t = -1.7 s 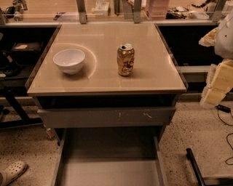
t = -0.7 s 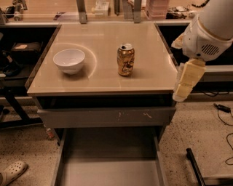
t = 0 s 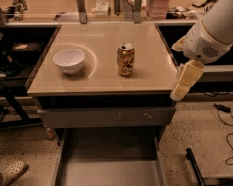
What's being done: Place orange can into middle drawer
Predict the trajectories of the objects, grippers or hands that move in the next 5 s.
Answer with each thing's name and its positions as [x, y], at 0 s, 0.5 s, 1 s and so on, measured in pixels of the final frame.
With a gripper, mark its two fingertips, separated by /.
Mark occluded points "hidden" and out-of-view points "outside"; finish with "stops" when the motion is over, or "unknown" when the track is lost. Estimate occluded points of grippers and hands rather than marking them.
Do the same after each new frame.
orange can: [126, 60] [126, 60] [126, 60] [126, 60] [126, 60] [126, 60] [125, 60] [125, 60] [124, 61] [128, 63] [133, 64]
robot gripper: [174, 98]/[172, 48] [162, 87]/[166, 44] [150, 76]/[159, 40] [140, 70]/[149, 38] [137, 69]/[147, 38] [129, 69]/[141, 40] [120, 70]/[131, 43] [115, 70]/[122, 47] [114, 66]/[119, 52] [118, 68]/[124, 53] [122, 69]/[128, 54]

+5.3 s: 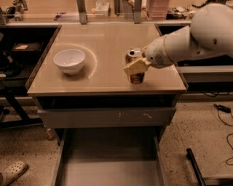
orange can: [135, 66] [137, 81] [138, 97] [139, 98] [138, 113] [135, 129] [134, 138] [129, 143] [127, 147] [125, 151] [120, 156]
robot gripper: [125, 70]/[131, 55] [125, 85]/[131, 69] [125, 100]/[132, 84] [125, 101]/[132, 85] [124, 114]/[132, 99] [122, 130]/[130, 115] [121, 138]/[129, 124] [117, 143]/[125, 131] [116, 147]/[124, 136] [115, 151]/[123, 141] [110, 156]/[120, 146]

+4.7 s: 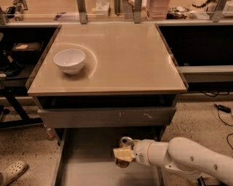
orange can: [124, 152] [118, 158] [116, 158] [116, 154] [116, 151] stops
robot gripper: [114, 152]/[123, 143] [108, 158]/[118, 148] [106, 157]/[118, 148] [107, 154]/[119, 146] [108, 150]/[121, 144] [109, 150]/[121, 144] [110, 150]/[122, 144] [110, 150]/[122, 144] [110, 150]/[122, 144] [105, 153]/[128, 144] [101, 156]/[134, 143]

